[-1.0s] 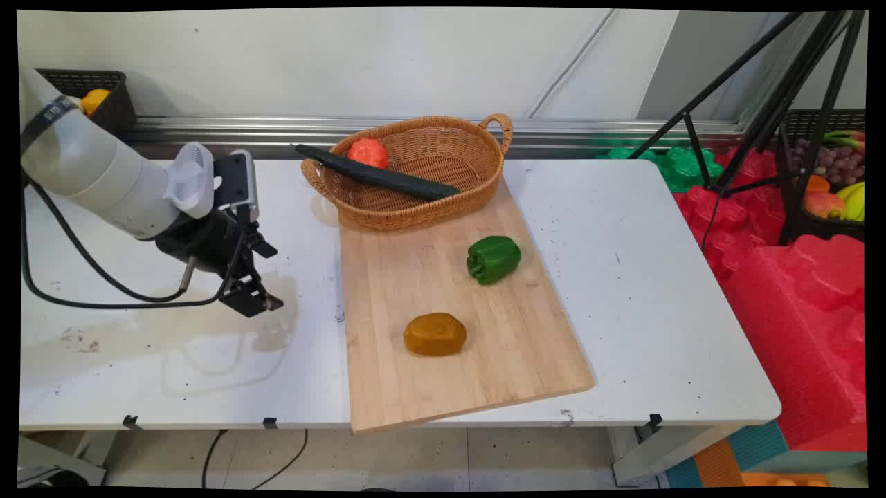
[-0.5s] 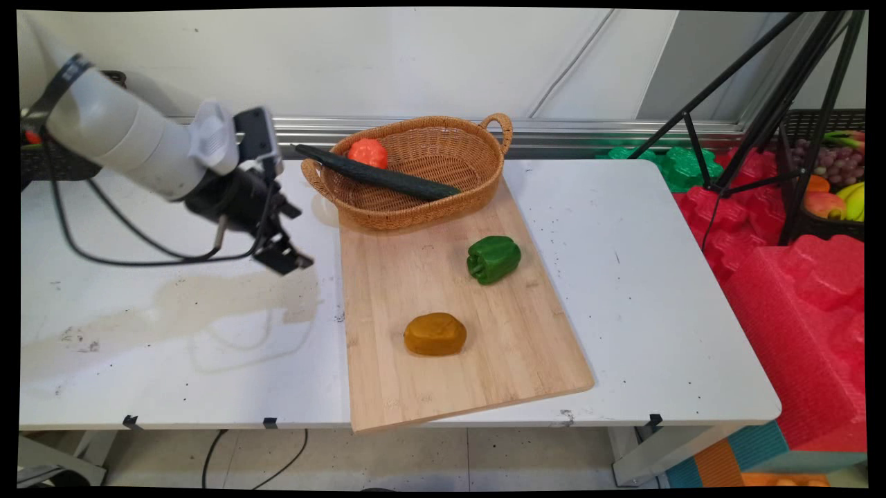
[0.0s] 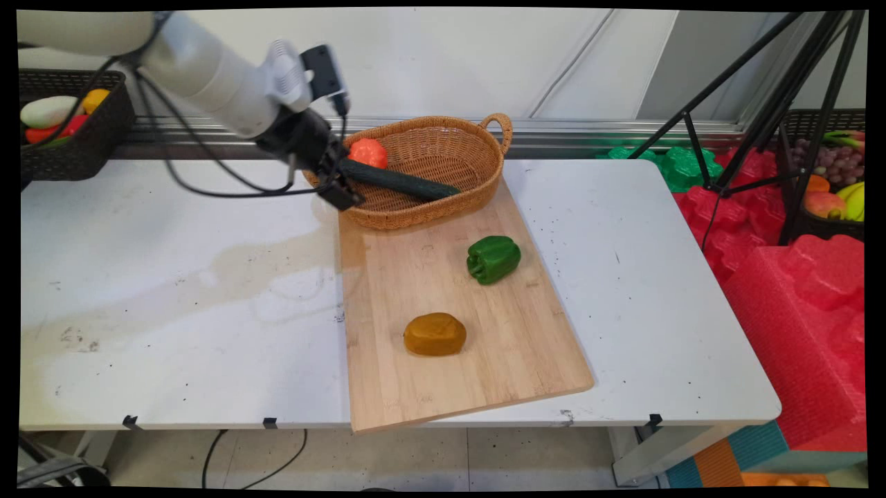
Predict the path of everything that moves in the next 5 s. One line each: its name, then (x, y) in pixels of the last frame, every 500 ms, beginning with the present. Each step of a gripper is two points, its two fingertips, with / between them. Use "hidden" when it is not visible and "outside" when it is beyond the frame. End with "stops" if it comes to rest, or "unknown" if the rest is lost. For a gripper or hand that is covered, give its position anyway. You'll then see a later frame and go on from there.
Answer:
dark green cucumber: (381, 174) (381, 174) (381, 174) (381, 174) (383, 173) (390, 166) (398, 160) (395, 189) (406, 235) (429, 265) (438, 280)
black robot gripper: (346, 158)/(361, 202) (379, 138)/(390, 180) (385, 149)/(391, 184) (389, 161)/(390, 189) (394, 168)/(391, 191) (401, 160)/(399, 183) (407, 152)/(407, 174) (401, 183)/(399, 206) (410, 230)/(407, 253) (433, 258)/(429, 282) (441, 273)/(436, 295)

